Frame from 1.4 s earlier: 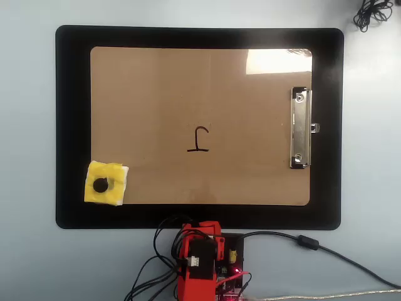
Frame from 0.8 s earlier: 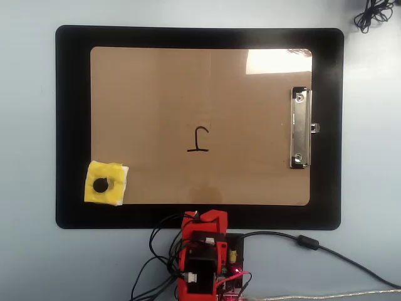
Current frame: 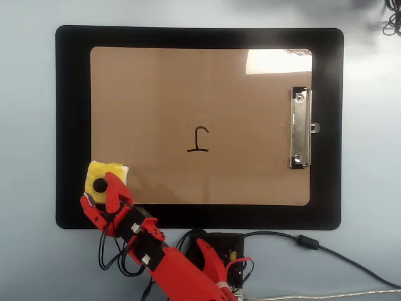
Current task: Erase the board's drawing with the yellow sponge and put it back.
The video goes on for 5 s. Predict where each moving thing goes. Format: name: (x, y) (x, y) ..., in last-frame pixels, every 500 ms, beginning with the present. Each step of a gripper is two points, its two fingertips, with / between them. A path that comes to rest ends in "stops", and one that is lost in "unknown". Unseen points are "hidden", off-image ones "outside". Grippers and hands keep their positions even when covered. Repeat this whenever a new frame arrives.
yellow sponge with black knob: (106, 183) (106, 183) (106, 184) (115, 180) (201, 172) (199, 148) (205, 151) (211, 154) (215, 130) (210, 153) (204, 162)
red robot gripper: (85, 194)/(108, 174) (91, 189)/(112, 169) (91, 187)/(107, 172) (101, 181)/(116, 167) (191, 164)/(209, 163) (189, 138)/(207, 137) (197, 139)/(213, 138) (206, 139)/(219, 140) (211, 113)/(222, 114) (205, 136)/(217, 137) (199, 147)/(210, 147)

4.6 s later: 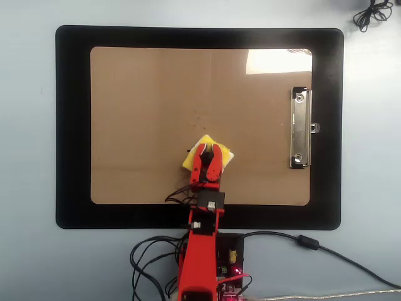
yellow sponge with black knob: (208, 160) (202, 163) (202, 167) (201, 171) (200, 175) (198, 172) (194, 168) (174, 170) (105, 181) (106, 184) (106, 184)
red robot gripper: (204, 144)/(215, 145) (198, 147)/(209, 148) (197, 152)/(208, 152) (195, 156)/(207, 156) (194, 161)/(206, 161) (192, 158)/(203, 158) (186, 153)/(198, 152) (164, 156)/(176, 153) (87, 172)/(99, 161) (83, 177)/(103, 160) (152, 190)/(177, 184)

